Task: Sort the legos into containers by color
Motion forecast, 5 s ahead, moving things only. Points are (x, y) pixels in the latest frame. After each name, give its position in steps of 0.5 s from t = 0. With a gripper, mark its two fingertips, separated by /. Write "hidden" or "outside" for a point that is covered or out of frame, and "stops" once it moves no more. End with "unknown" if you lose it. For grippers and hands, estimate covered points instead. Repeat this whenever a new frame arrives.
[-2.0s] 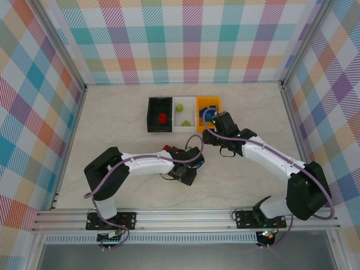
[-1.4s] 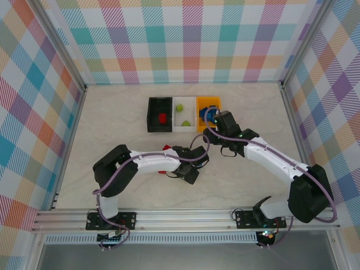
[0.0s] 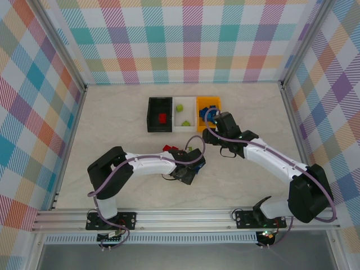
small blue lego brick: (195, 169) (195, 169) (195, 169) (195, 169) (195, 169) (195, 169) hidden hidden hidden hidden (214, 113)
robot's left gripper: (176, 172)/(187, 177) (180, 172)/(188, 176) (182, 170)/(187, 173) (176, 135)/(182, 135) (186, 113)/(193, 113) (176, 120)/(195, 119) (151, 148)/(172, 146) (143, 156)/(164, 153) stops
robot's right gripper: (206, 134)/(216, 135) (206, 134)/(217, 135) (206, 134)/(216, 135) (207, 133)/(217, 134) (207, 137)/(218, 137) (202, 143)/(215, 144) (191, 174)/(203, 171) (188, 172)/(200, 169) (189, 170)/(197, 168) (194, 160)/(200, 158) (205, 108)/(211, 108)

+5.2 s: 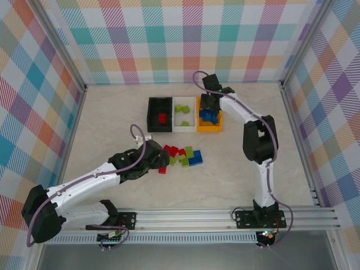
small blue lego brick: (214, 113) (214, 121) hidden hidden hidden hidden (215, 121) stops
small red lego brick: (162, 169) (162, 169) hidden hidden hidden hidden hidden (158, 109) stops
robot's left gripper: (143, 157)/(164, 155) (148, 163)/(167, 163) (155, 170)/(168, 172) (159, 169)/(165, 170) (154, 136)/(160, 136) (155, 107)/(161, 106) (148, 116)/(166, 112) (134, 161)/(151, 155) (137, 160)/(150, 154) (138, 161)/(149, 157) (139, 161)/(144, 159)
robot's right gripper: (204, 104)/(211, 105) (203, 109)/(215, 110) (205, 131)/(217, 132) (205, 128)/(217, 129) (205, 127)/(216, 129) (206, 130)/(217, 131) (206, 132)/(218, 133) stops

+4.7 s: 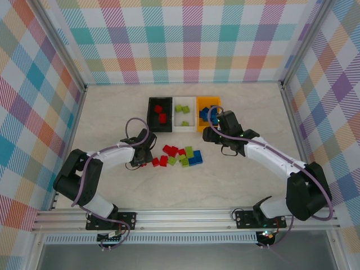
small red lego brick: (143, 163) (143, 163) hidden hidden (161, 115) stops
small green lego brick: (182, 158) (182, 158) (182, 158) (182, 158) (182, 158) hidden hidden hidden hidden hidden (176, 181)
robot's left gripper: (138, 161)/(146, 159) (139, 159)/(145, 158) (151, 108)/(157, 106) (149, 110)/(163, 107) (146, 135)/(166, 130) (127, 158)/(147, 151) (126, 160)/(146, 154) stops
robot's right gripper: (206, 134)/(218, 135) (205, 134)/(217, 135) (206, 133)/(217, 134) (206, 137)/(218, 138) (194, 161)/(206, 159) (176, 157)/(187, 153) (177, 159)/(187, 156) (179, 157)/(185, 155) (180, 132)/(186, 130) (184, 164)/(190, 162) (182, 171)/(194, 167)

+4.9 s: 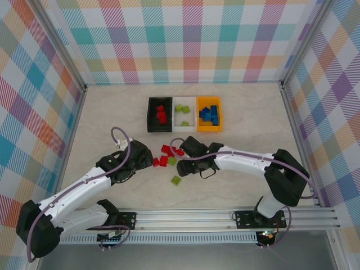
small green lego brick: (176, 181) (176, 182) (175, 183) hidden hidden (191, 114) stops
robot's left gripper: (126, 162)/(147, 156) (126, 162)/(146, 156) (123, 161)/(144, 155) (123, 161)/(144, 155) (128, 161)/(148, 156) (136, 163)/(156, 158) (146, 161)/(164, 159) (156, 156)/(168, 157) (158, 159)/(166, 160) (160, 155)/(165, 156) (159, 156)/(165, 156)
robot's right gripper: (181, 171)/(193, 167) (173, 183)/(184, 176) (171, 185)/(179, 178) (173, 175)/(178, 171) (179, 112)/(185, 111) (176, 108)/(187, 107) (187, 111)/(199, 110) (197, 133)/(209, 132) (199, 131)/(211, 131) (199, 130)/(211, 130) (200, 133)/(212, 133)

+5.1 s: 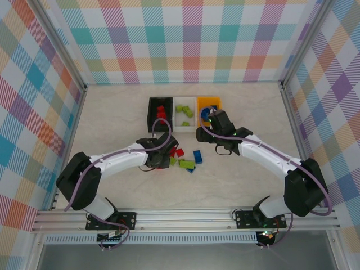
long red lego brick: (160, 164) (159, 167) (159, 167) (159, 167) hidden hidden hidden (158, 111) stops
robot's left gripper: (157, 161)/(162, 162) (155, 164)/(164, 165) (155, 165)/(164, 166) (155, 166)/(164, 167) (158, 139)/(164, 139) (155, 107)/(160, 106) (151, 112)/(166, 109) (140, 137)/(161, 132) (129, 144)/(150, 138) (128, 144)/(149, 138) (128, 148)/(149, 142)
robot's right gripper: (200, 133)/(212, 133) (200, 133)/(212, 133) (200, 132)/(212, 132) (200, 132)/(212, 132) (200, 130)/(213, 130) (201, 132)/(213, 132) (194, 141)/(207, 139) (177, 163)/(187, 156) (181, 169)/(190, 159) (184, 166)/(188, 160) (180, 155)/(185, 151)

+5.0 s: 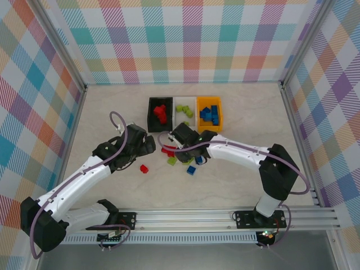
long green lego brick: (187, 160) (181, 113) (181, 114) stops
small red lego brick: (144, 169) (144, 169) hidden hidden hidden (146, 168) hidden (156, 119) hidden hidden (156, 123)
robot's left gripper: (128, 148)/(149, 142) (126, 158)/(146, 151) (131, 166)/(150, 161) (138, 172)/(151, 168) (140, 172)/(150, 169) (144, 164)/(148, 163) (154, 113)/(158, 112) (151, 113)/(164, 109) (148, 127)/(168, 121) (141, 152)/(161, 147) (139, 158)/(159, 153)
robot's right gripper: (180, 154)/(185, 150) (174, 105)/(180, 104) (175, 106)/(187, 105) (180, 111)/(192, 110) (186, 129)/(198, 127) (188, 133)/(199, 130) (193, 138)/(205, 136) (198, 150)/(210, 148) (194, 161)/(206, 159) (197, 161)/(203, 160) (199, 136)/(205, 135)

